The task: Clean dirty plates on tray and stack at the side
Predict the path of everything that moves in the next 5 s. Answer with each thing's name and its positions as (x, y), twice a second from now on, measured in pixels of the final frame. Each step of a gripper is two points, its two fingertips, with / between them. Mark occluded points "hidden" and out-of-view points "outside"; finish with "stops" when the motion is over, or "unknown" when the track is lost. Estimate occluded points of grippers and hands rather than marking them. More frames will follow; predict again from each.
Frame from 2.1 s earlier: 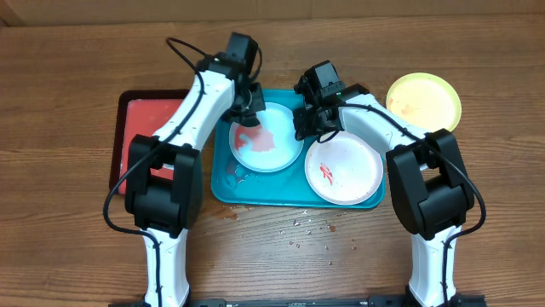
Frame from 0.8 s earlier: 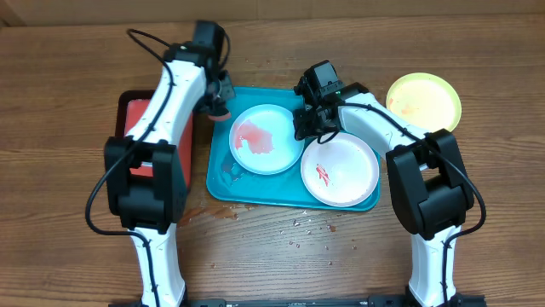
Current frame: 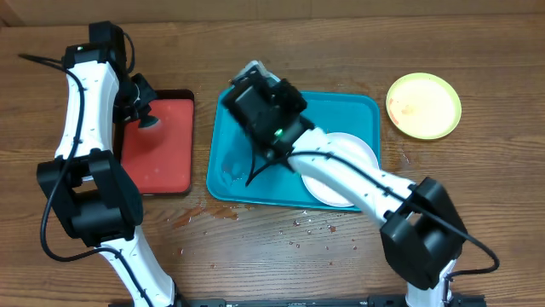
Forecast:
light blue plate: (260, 96) (270, 88) (267, 84) (270, 107) (363, 73) (429, 77) (428, 97) (423, 105) stops
right gripper: (285, 86)/(291, 92) (283, 73)/(289, 75) (282, 72)/(288, 73) (293, 99)/(299, 103) (387, 84)/(393, 89) (453, 93)/(457, 99) (449, 101)/(456, 108) (400, 117)/(408, 123) (364, 137)/(372, 145) (358, 148)/(366, 160) (342, 140)/(350, 150)

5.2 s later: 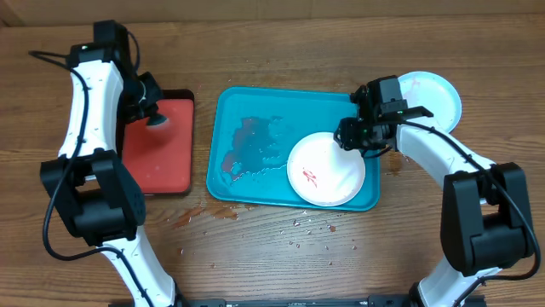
green and pink sponge: (157, 119) (182, 117) (211, 116) (251, 120) (287, 132) (292, 141) (282, 130) (274, 130) (267, 140) (234, 127) (173, 117)
white plate: (326, 169) (323, 169) (316, 158) (305, 143) (297, 141) (295, 141) (295, 139) (293, 138) (290, 138) (292, 140) (281, 126)
left gripper: (148, 115)/(158, 112) (174, 112)/(185, 109) (204, 112)/(215, 109) (244, 116)/(255, 114) (281, 127)/(292, 126) (286, 135)/(298, 134) (276, 124)/(289, 124) (268, 123)/(281, 125) (263, 133)/(275, 136) (230, 121)/(241, 123) (166, 112)/(177, 111)
right gripper: (336, 136)/(343, 146) (347, 152)/(353, 161) (345, 149)/(350, 157) (338, 142)/(341, 150) (328, 145)/(331, 152) (326, 146)/(329, 153) (326, 146)/(329, 153) (325, 146)/(328, 154) (324, 146)/(326, 154) (325, 146)/(327, 154) (310, 128)/(313, 135)

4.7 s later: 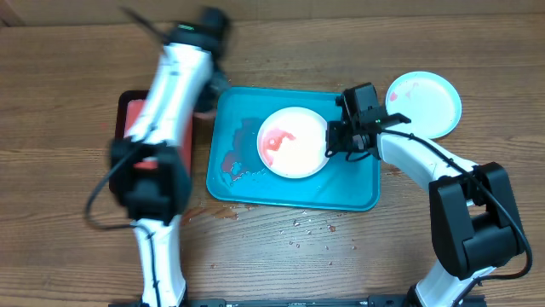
green and pink sponge: (205, 108) (152, 123) (147, 133) stops
white plate: (295, 142) (272, 114) (283, 116) (286, 104) (283, 105) (285, 109) (290, 105) (308, 99) (396, 89) (428, 93) (423, 104)
left gripper: (201, 103)/(212, 104) (143, 119)/(153, 115) (139, 128)/(150, 124) (135, 115)/(157, 103) (134, 105)/(166, 87) stops
right gripper: (327, 146)/(329, 153) (298, 116)/(303, 123) (310, 112)/(316, 118) (306, 91)/(313, 96) (294, 84)/(301, 89) (296, 89)/(303, 94) (307, 90)/(314, 95) (332, 96)/(338, 101) (424, 94)/(429, 101) (454, 102)/(466, 112) (438, 116)/(464, 130)

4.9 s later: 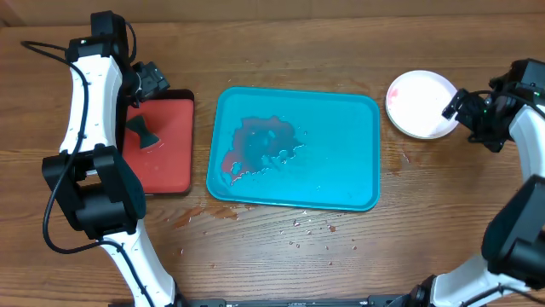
left gripper: (135, 106)/(167, 88) (135, 106)/(167, 88) (135, 106)/(167, 88) (135, 106)/(167, 88) (135, 106)/(167, 88) (135, 106)/(167, 88) (135, 106)/(167, 88) (135, 106)/(167, 88) (135, 106)/(167, 88) (136, 108)/(168, 91) (143, 99)/(187, 88)
right gripper: (445, 113)/(467, 128) (413, 129)/(450, 127) (385, 150)/(433, 103) (387, 148)/(435, 110) (395, 152)/(442, 148) (386, 171)/(433, 159) (390, 170)/(438, 160) (393, 170)/(442, 164) (397, 169)/(445, 167) stops

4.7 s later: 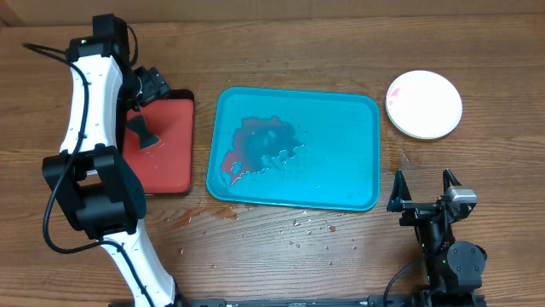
left gripper: (136, 110)/(169, 93) (148, 92)/(199, 85) (148, 108)/(210, 108) (138, 157)/(196, 157) (139, 177)/(192, 175) (139, 175)/(191, 173) (141, 179)/(193, 177) stops

